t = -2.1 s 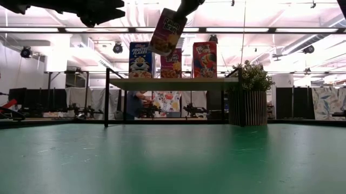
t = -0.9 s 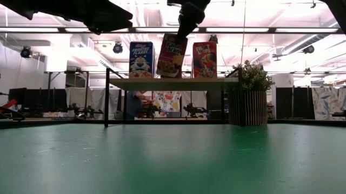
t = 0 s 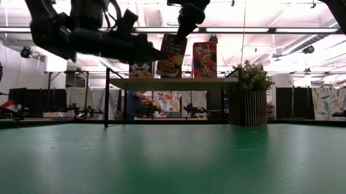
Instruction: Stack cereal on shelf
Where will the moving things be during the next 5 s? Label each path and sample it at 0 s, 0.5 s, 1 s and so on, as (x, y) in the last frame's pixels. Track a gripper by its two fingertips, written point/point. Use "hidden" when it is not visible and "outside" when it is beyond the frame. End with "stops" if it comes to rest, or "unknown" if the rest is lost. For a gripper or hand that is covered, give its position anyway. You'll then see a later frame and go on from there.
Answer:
robot's left gripper: (162, 54)/(165, 54) (169, 63)/(169, 63) (170, 62)/(170, 62) (169, 62)/(169, 62) (168, 64)/(168, 64) (168, 66)/(168, 66) (168, 70)/(168, 70) (168, 70)/(168, 70) (168, 70)/(168, 70) (170, 67)/(170, 67) (165, 25)/(165, 25)
robot's right gripper: (175, 44)/(175, 44) (175, 44)/(175, 44) (175, 44)/(175, 44) (171, 32)/(172, 33) (162, 40)/(162, 40) (168, 49)/(168, 49) (170, 50)/(170, 50) (160, 46)/(160, 46) (158, 49)/(158, 49) (161, 50)/(161, 50) (163, 27)/(163, 27)

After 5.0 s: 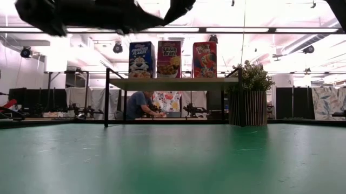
robot's left gripper: (165, 25)/(165, 25) (136, 1)/(136, 1) outside outside outside (126, 2)/(126, 2) (126, 2)/(126, 2) (126, 2)/(126, 2) (126, 2)/(126, 2) (123, 5)/(123, 5) (97, 7)/(97, 7)
robot's right gripper: (163, 27)/(163, 27) (159, 29)/(159, 29) (162, 40)/(162, 40) (163, 41)/(163, 41) (163, 33)/(163, 33) (176, 39)/(176, 39) (178, 44)/(178, 44) (179, 47)/(179, 47) (177, 47)/(177, 47) (179, 39)/(179, 39) (188, 37)/(188, 37)

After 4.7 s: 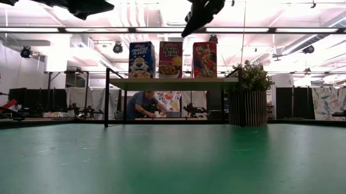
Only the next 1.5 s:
robot's left gripper: (115, 7)/(115, 7) (94, 12)/(94, 12) (89, 13)/(89, 13) (85, 23)/(85, 23)
robot's right gripper: (181, 35)/(181, 35) (193, 35)/(193, 35) (214, 31)/(214, 31) (232, 32)/(232, 32)

